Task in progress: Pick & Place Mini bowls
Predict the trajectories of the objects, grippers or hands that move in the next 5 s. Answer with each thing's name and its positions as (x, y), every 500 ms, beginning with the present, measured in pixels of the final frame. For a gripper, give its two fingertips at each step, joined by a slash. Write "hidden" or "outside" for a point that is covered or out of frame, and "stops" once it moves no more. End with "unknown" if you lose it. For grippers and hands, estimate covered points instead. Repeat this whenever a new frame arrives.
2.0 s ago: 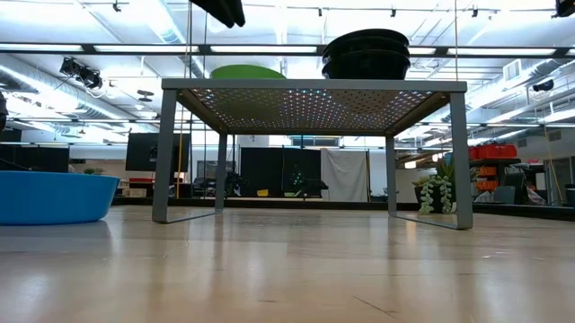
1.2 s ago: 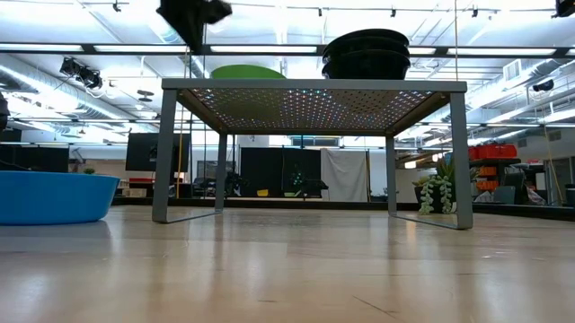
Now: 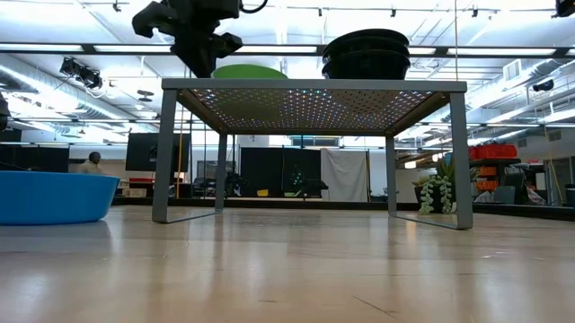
robot's left gripper: (211, 85)/(211, 85) (214, 82)/(214, 82) (197, 85)/(197, 85) (156, 57)/(155, 57) (85, 13)/(84, 12) outside (7, 39)/outside outside (2, 154)/outside (17, 173)/outside (38, 171)/outside

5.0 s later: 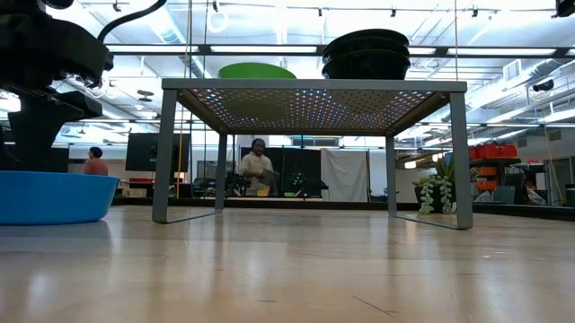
blue bowl: (47, 197) (47, 197) (47, 197) (48, 197) (49, 197) (47, 174) (56, 105) (124, 27) (175, 25) (212, 29) (231, 42)
robot's left gripper: (38, 171)/outside (44, 184)/outside (37, 186)/outside (16, 186)/(3, 185) (3, 184)/(1, 184) outside (24, 70)/(24, 70) outside (160, 5)/(160, 5) (199, 4)/(199, 4) (223, 26)/(222, 26)

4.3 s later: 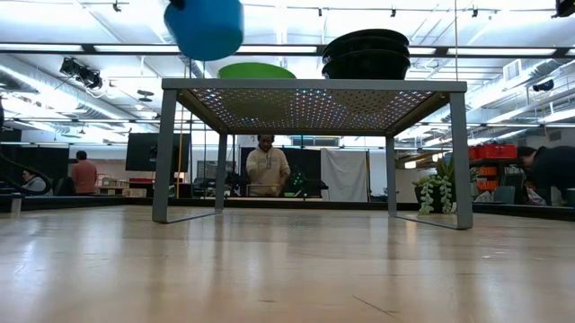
blue bowl: (205, 24) (224, 37) (243, 50) (255, 59) (257, 64) (257, 65) (258, 64) (259, 66) (260, 74) stops
robot's left gripper: (183, 7)/(183, 7) (213, 18)/(213, 18) (227, 36)/(227, 36) (231, 46)/(231, 46) (230, 50)/(228, 50) (228, 52)/(225, 52) (230, 50)/(228, 50) (232, 50)/(226, 50) (236, 51)/(224, 53) (228, 45)/(217, 46) (240, 8)/(233, 6)

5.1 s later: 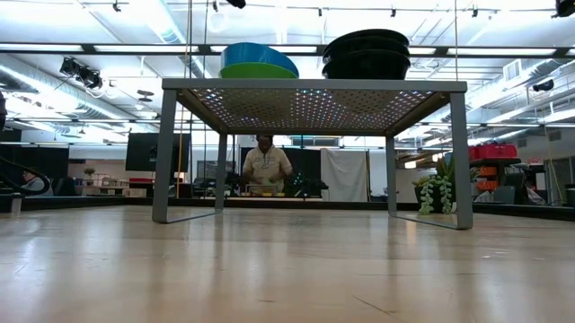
robot's left gripper: (241, 7)/(237, 5) outside (258, 18)/(258, 18) (247, 28)/(247, 28) (250, 20)/(250, 20) (254, 26)/(254, 26) (241, 35)/(241, 35) (239, 33)/(239, 33) (236, 36)/(236, 36) (231, 43)/(231, 43) (228, 47)/(228, 47)

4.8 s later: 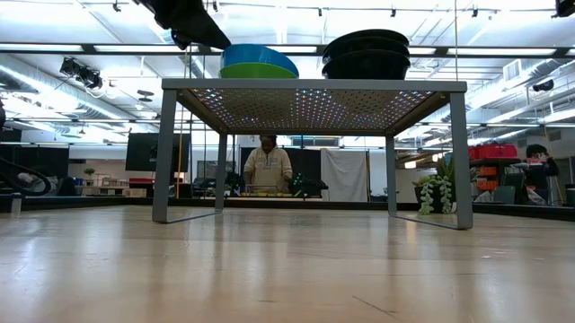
robot's left gripper: (229, 46)/(229, 46) (226, 48)/(226, 48) (227, 47)/(227, 47) (241, 35)/(241, 35) (244, 44)/(244, 44) (238, 50)/(238, 50) (236, 53)/(236, 53) (241, 23)/(241, 23) (200, 2)/(200, 2) outside outside

